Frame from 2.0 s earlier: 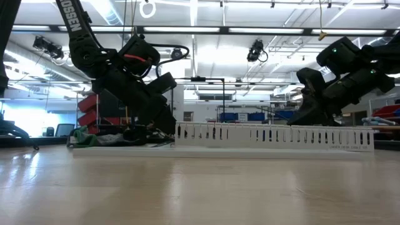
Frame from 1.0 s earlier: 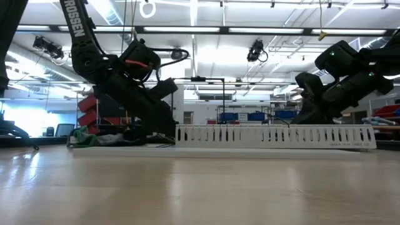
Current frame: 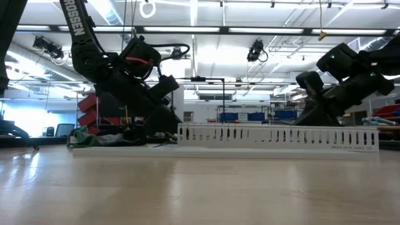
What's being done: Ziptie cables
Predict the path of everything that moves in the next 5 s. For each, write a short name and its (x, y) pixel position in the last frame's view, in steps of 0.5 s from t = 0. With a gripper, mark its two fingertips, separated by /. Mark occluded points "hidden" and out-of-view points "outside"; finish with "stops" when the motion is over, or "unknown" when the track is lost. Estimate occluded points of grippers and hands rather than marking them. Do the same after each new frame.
white slotted cable duct: (277, 137) (280, 137) (281, 134) (281, 131) (281, 131) (281, 131) (277, 128) (274, 133) (271, 133) stops
black zip tie: (286, 124) (290, 126) (292, 126) (293, 124) (293, 124) (293, 123) (290, 119) (296, 120) (292, 122) stops
bundle of cables: (258, 141) (261, 139) (262, 135) (262, 133) (262, 133) (262, 132) (259, 130) (256, 134) (254, 134) stops
robot's left gripper: (189, 133)/(189, 133) (191, 131)/(191, 131) (193, 124)/(193, 124) (194, 119)/(194, 119) (194, 119)/(194, 119) (194, 118)/(194, 118) (193, 119)/(193, 119) (190, 122)/(190, 122) (189, 124)/(189, 124) (188, 126)/(188, 126) (187, 127)/(187, 127)
robot's right gripper: (295, 132)/(295, 132) (301, 138)/(301, 138) (303, 139)/(303, 139) (304, 140)/(304, 140) (303, 139)/(304, 139) (300, 135)/(304, 139) (289, 124)/(291, 129) (283, 116)/(285, 120) (282, 117)/(285, 121) (283, 119)/(283, 119) (288, 126)/(288, 126)

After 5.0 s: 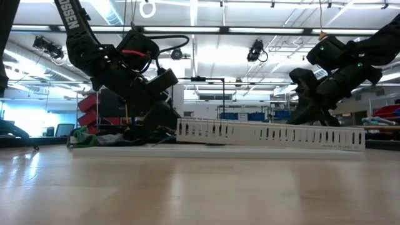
white slotted cable duct: (269, 134) (267, 134) (263, 134) (262, 134) (262, 134) stops
black zip tie: (291, 124) (292, 119) (288, 118) (285, 120) (282, 122) (281, 122) stops
robot's right gripper: (288, 126)/(288, 126) (287, 116)/(287, 116) (287, 124)/(287, 124) (279, 119)/(280, 120) (273, 114)/(279, 119) (268, 108)/(274, 116) (264, 116)/(269, 121) (266, 117)/(267, 117) (273, 117)/(273, 117) (274, 119)/(275, 119) (273, 125)/(273, 125)

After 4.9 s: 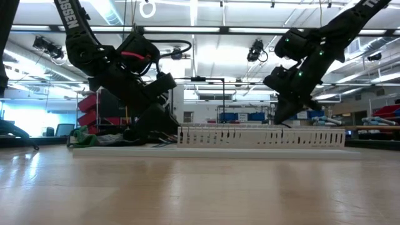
white slotted cable duct: (260, 137) (261, 136) (262, 136) (273, 132) (275, 133) (274, 133) (272, 133) (271, 133) (271, 133) (275, 131) (276, 131)
black zip tie: (280, 124) (279, 124) (279, 122) (294, 121) (294, 120) (293, 120) (291, 119) (291, 120) (291, 121) (293, 124) (292, 124)
bundle of cables: (246, 139) (247, 139) (249, 138) (259, 134) (260, 135) (259, 135) (258, 135) (257, 134) (257, 134) (261, 133) (261, 133)
robot's left gripper: (184, 134)/(184, 134) (184, 134)/(184, 134) (186, 132)/(186, 132) (196, 125)/(196, 125) (194, 127)/(194, 127) (193, 126)/(193, 126) (193, 126)/(193, 126) (194, 126)/(194, 126) (193, 126)/(193, 126) (197, 124)/(197, 124) (197, 124)/(197, 124)
robot's right gripper: (274, 123)/(274, 123) (269, 121)/(269, 121) (272, 122)/(272, 122) (274, 122)/(274, 122) (276, 118)/(276, 118) (283, 112)/(283, 112) (284, 118)/(284, 118) (285, 119)/(285, 119) (283, 121)/(283, 121) (280, 132)/(280, 132) (270, 132)/(272, 132)

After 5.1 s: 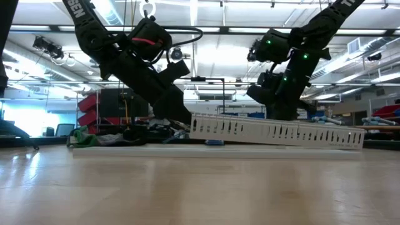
white slotted cable duct: (276, 131) (279, 132) (259, 133) (234, 135) (208, 137) (204, 137) stops
bundle of cables: (261, 133) (263, 134) (243, 136) (217, 139) (190, 142) (186, 142) stops
robot's left gripper: (197, 124)/(197, 124) (196, 124)/(196, 124) (183, 136)/(183, 136) (165, 151)/(165, 151) (118, 146)/(118, 146) (103, 140)/(103, 140) (109, 136)/(107, 138) (116, 111)/(114, 114) (182, 80)/(182, 78) (223, 87)/(227, 84) (249, 117)/(255, 117)
robot's right gripper: (266, 131)/(269, 132) (262, 132)/(273, 135) (256, 101)/(267, 108) (268, 85)/(276, 92) (271, 88)/(277, 93) (272, 77)/(273, 86) (270, 75)/(271, 83) (270, 75)/(271, 84) (291, 71)/(291, 80) (297, 77)/(299, 82) (300, 79)/(301, 84)

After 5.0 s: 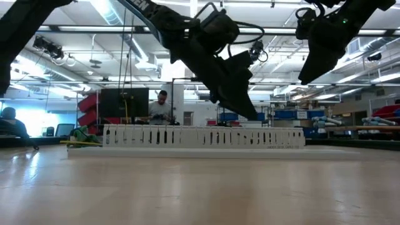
white slotted cable duct: (204, 137) (204, 137) (204, 137) (204, 137) (204, 137) (204, 137) (204, 137) (204, 137) (202, 137) (190, 137) (159, 136)
bundle of cables: (184, 144) (184, 144) (184, 144) (184, 144) (184, 144) (184, 144) (184, 144) (184, 144) (182, 144) (172, 144) (140, 145)
robot's left gripper: (249, 117)/(255, 117) (252, 106)/(261, 107) (259, 97)/(270, 95) (262, 94)/(273, 91) (263, 100)/(274, 96) (253, 119)/(266, 115) (254, 128)/(267, 125) (253, 141)/(266, 141) (248, 149)/(256, 151) (235, 154)/(239, 154) (212, 152)/(214, 151)
robot's right gripper: (300, 79)/(301, 84) (303, 81)/(304, 85) (303, 81)/(304, 85) (305, 82)/(304, 85) (307, 83)/(306, 87) (306, 83)/(306, 87) (306, 83)/(306, 87) (306, 83)/(306, 87) (308, 84)/(308, 87) (326, 89)/(321, 99) (324, 106)/(314, 118)

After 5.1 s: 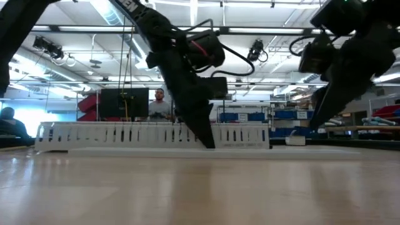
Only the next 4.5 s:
white slotted cable duct: (153, 136) (134, 138) stops
long white duct cover: (214, 154) (214, 154) (214, 154) (214, 154) (214, 154) (216, 154) (218, 154) (227, 150) (262, 134) (289, 121)
bundle of cables: (134, 145) (117, 146) stops
robot's left gripper: (208, 150)/(212, 149) (189, 155)/(189, 156) (192, 153)/(192, 154) (195, 152)/(195, 153) (196, 151)/(196, 152) (196, 151)/(197, 152) (195, 151)/(196, 152) (195, 151)/(196, 152) (193, 152)/(193, 153) (188, 155)/(186, 156)
robot's right gripper: (320, 116)/(311, 126) (289, 137)/(282, 146) (276, 141)/(271, 150) (267, 137)/(262, 143) (274, 146)/(266, 149) (283, 169)/(270, 163) (284, 164)/(275, 161) (286, 165)/(277, 162) (313, 127)/(301, 128) (366, 101)/(350, 106)

